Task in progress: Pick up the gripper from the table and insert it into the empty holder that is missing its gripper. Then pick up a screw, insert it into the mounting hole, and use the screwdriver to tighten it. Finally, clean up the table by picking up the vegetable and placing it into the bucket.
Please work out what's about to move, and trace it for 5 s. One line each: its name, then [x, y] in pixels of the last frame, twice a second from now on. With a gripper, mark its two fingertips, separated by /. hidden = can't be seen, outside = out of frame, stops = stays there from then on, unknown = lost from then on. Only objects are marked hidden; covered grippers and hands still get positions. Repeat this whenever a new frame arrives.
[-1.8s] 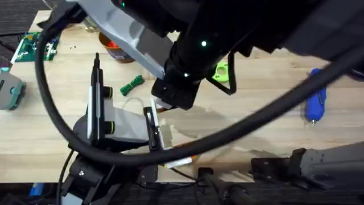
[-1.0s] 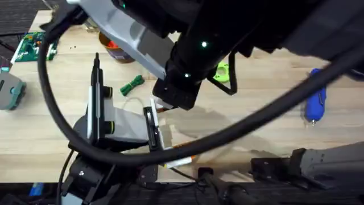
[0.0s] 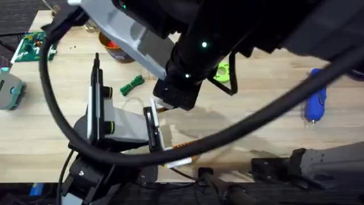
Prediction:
small black screw: hidden hidden hidden [166, 100] [166, 100] [166, 101] [167, 108] [168, 115] stops
left gripper: [193, 102]/[204, 138] [193, 102]/[204, 138] [193, 102]/[204, 138] [193, 102]/[204, 138] [193, 102]/[204, 138] [193, 104]/[204, 137] [195, 110]/[202, 130] [198, 116]/[200, 123] stops
right gripper: [164, 99]/[166, 100] [164, 99]/[166, 100] [162, 99]/[167, 101] [163, 89]/[170, 92] [170, 68]/[177, 73] [200, 56]/[206, 61] [237, 61]/[242, 66] [275, 66]/[277, 71] [298, 67]/[302, 72] [312, 65]/[319, 70] [325, 62]/[336, 67]

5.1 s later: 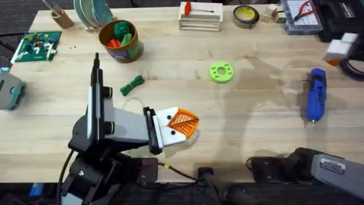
blue electric screwdriver: [316, 96] [316, 96] [316, 96] [316, 96] [317, 95] [322, 86] [343, 68] [336, 82] [326, 84] [317, 73] [312, 59]
right gripper: [328, 62]/[339, 67] [320, 63]/[360, 75] [305, 81]/[337, 90] [298, 85]/[328, 95] [308, 85]/[329, 92] [319, 72]/[337, 81] [347, 45]/[363, 54] [343, 58]/[360, 62] [327, 66]/[345, 65] [314, 62]/[333, 60] [301, 51]/[320, 49]

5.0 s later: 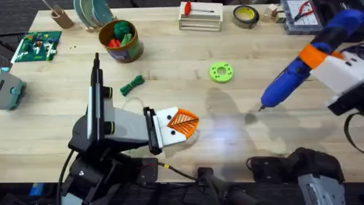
blue electric screwdriver: [312, 59] [293, 44] [239, 39] [207, 40] [178, 50] [167, 57] [164, 59] [164, 61] [165, 61] [176, 49] [211, 30]
right gripper: [301, 51]/[320, 49] [286, 32]/[304, 27] [230, 31]/[252, 17] [197, 31]/[223, 12] [164, 54]/[189, 30] [154, 64]/[176, 38] [152, 67]/[173, 40] [151, 68]/[172, 41] [152, 69]/[173, 42] [162, 59]/[186, 31] [197, 33]/[221, 12]

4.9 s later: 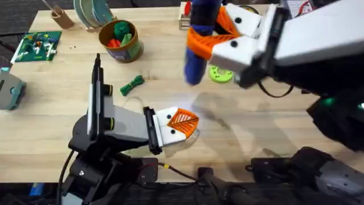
small black screw: [169, 117] [169, 117] [169, 117] [169, 117] [169, 117] [169, 117] [166, 104] [164, 99] [140, 90] hidden hidden
blue electric screwdriver: [202, 33] [246, 18] [243, 43] [241, 54] [240, 57] [239, 58] [237, 59] hidden [237, 59] stops
left gripper: [198, 117]/[199, 119] [198, 117]/[199, 119] [198, 117]/[199, 119] [198, 117]/[199, 119] [198, 117]/[199, 119] [198, 117]/[199, 119] [194, 105]/[204, 134] [192, 101]/[205, 136] [169, 88]/[191, 114] [150, 70]/[166, 81] [150, 72]/[156, 77]
right gripper: [188, 36]/[213, 13] [234, 24]/[255, 7] [235, 50]/[250, 32] [233, 61]/[247, 43] [233, 64]/[246, 44] [230, 70]/[246, 39] [225, 59]/[254, 27] [212, 74]/[242, 46] [204, 82]/[232, 58] stops

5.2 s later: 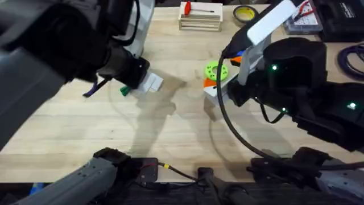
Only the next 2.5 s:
left gripper: [151, 79]/[157, 83] [138, 80]/[144, 85] [133, 81]/[140, 86] [129, 81]/[135, 88] [120, 60]/[127, 65] [111, 38]/[118, 42]

